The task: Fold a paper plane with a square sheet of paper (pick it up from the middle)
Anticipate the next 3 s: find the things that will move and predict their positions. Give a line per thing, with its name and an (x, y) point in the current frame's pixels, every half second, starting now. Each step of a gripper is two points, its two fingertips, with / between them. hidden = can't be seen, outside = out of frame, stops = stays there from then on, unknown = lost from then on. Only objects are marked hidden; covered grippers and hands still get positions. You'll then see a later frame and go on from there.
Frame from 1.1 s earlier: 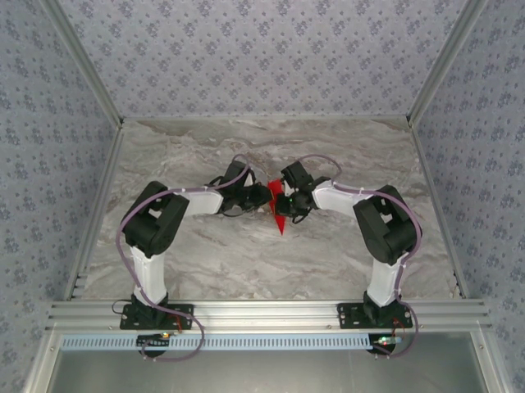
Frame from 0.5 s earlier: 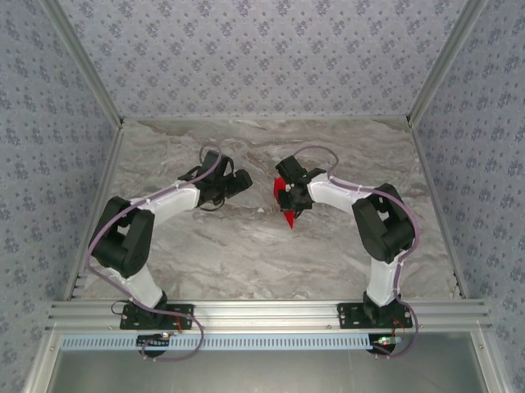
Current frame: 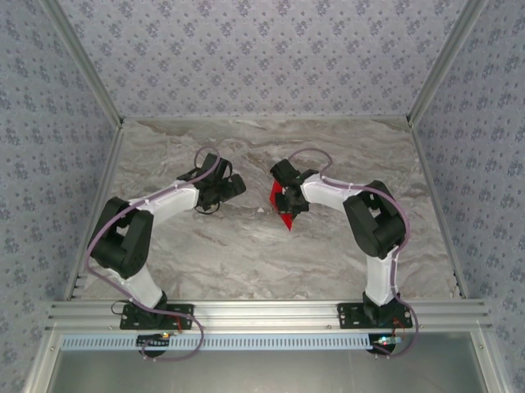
red paper plane: (281, 202) (283, 195) (284, 183) stops
robot's left gripper: (215, 200)/(238, 188) (207, 200)/(231, 187) (200, 202)/(224, 189) (191, 200)/(216, 186) (152, 178)/(179, 164) (130, 205)/(158, 195) (140, 198)/(168, 191)
robot's right gripper: (284, 210)/(288, 210) (283, 195)/(285, 195) (284, 190)/(287, 190) (282, 187)/(290, 187) (311, 142)/(340, 151) (365, 186)/(395, 195) (357, 187)/(386, 191)

